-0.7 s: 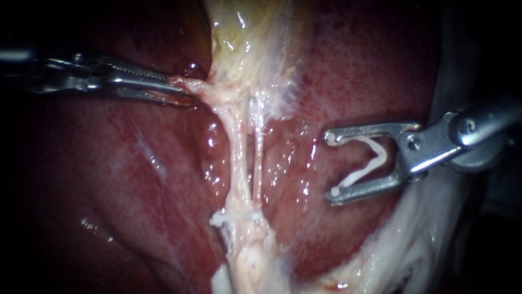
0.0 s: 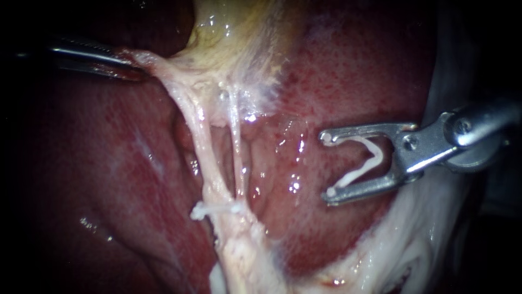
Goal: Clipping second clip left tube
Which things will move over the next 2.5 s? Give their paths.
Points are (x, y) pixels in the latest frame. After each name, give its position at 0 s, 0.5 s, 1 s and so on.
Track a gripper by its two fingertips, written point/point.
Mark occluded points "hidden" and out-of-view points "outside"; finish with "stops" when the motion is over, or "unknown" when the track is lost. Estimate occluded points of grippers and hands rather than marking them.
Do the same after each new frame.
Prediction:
white surgical clip: (356, 160) (295, 181) (254, 195) (240, 198) (220, 205) (212, 213)
right gripper: (321, 136)/(324, 197) (265, 159)/(263, 214) (229, 175)/(224, 224) (217, 179)/(210, 226) (195, 188)/(190, 234) (181, 200)/(179, 242)

